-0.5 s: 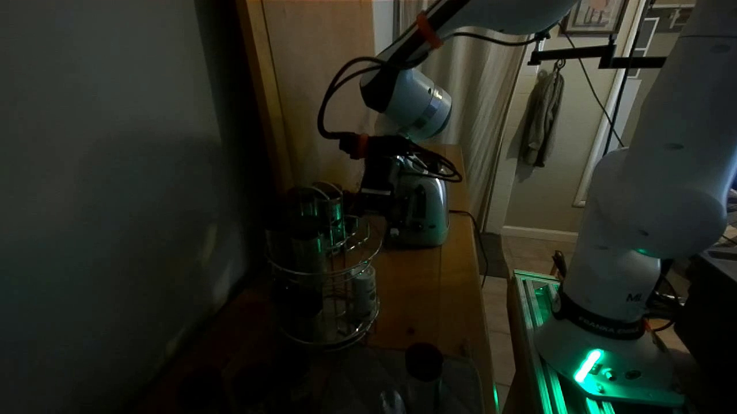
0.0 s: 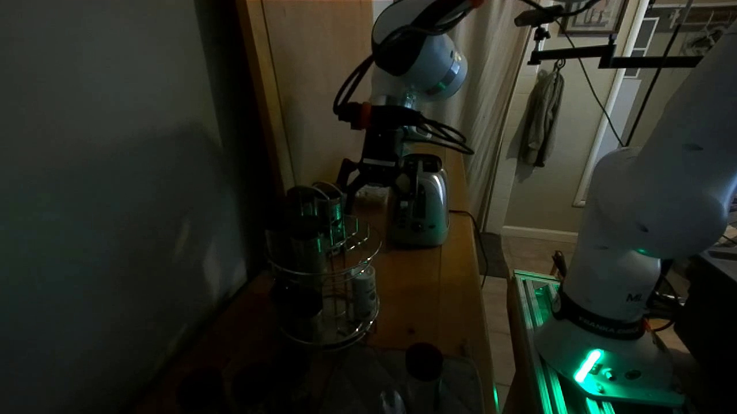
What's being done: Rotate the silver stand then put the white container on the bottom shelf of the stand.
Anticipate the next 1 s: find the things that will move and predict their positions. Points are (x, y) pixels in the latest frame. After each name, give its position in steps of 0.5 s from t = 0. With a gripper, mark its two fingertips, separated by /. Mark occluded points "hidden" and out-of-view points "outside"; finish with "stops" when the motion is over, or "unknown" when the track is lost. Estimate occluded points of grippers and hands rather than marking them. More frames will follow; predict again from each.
gripper: (395, 221)/(351, 215) (409, 188)/(361, 183) (429, 172)/(381, 172)

